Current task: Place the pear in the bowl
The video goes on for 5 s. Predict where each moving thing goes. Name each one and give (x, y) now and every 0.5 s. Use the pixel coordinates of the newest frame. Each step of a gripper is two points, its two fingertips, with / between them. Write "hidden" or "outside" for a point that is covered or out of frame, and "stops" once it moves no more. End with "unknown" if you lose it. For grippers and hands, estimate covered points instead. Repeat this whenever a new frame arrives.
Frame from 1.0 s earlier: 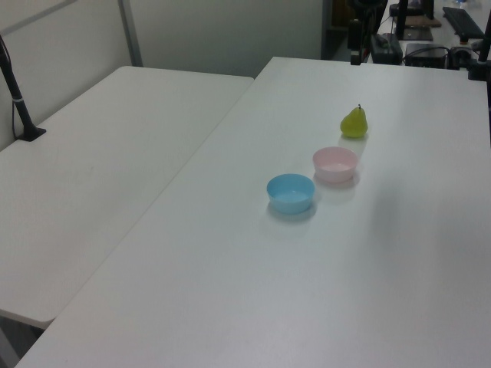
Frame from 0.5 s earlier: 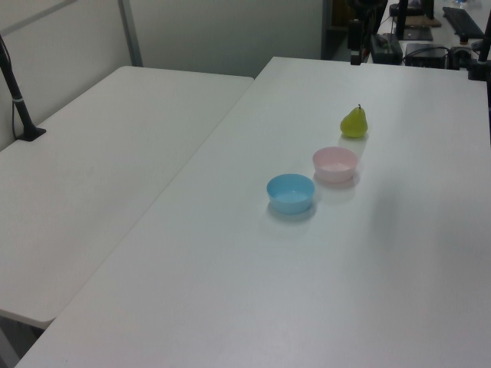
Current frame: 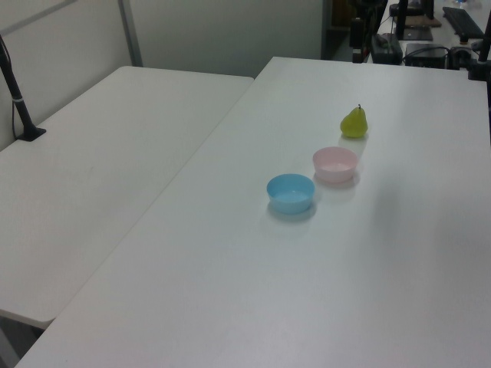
green pear: (354, 124) (354, 124) (354, 124) (354, 124) (354, 124) (354, 124) (357, 117) (363, 102) (351, 118) (343, 137) (338, 147)
gripper: (366, 46)/(358, 62) (376, 40)/(369, 54) (365, 62)/(360, 76) (359, 89)/(354, 104) (357, 107)/(353, 123) (355, 117)/(352, 130) (355, 118)/(352, 129) (364, 96)/(361, 107) (352, 112)/(348, 124) (344, 132)/(340, 145) (338, 141)/(334, 155)

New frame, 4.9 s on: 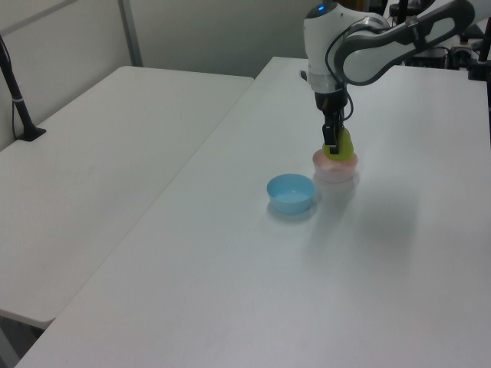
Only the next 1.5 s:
green pear: (338, 145) (335, 153) (332, 158) (332, 158)
gripper: (339, 139)/(335, 152) (335, 147)/(331, 161) (333, 141)/(327, 161) (339, 102)/(332, 122)

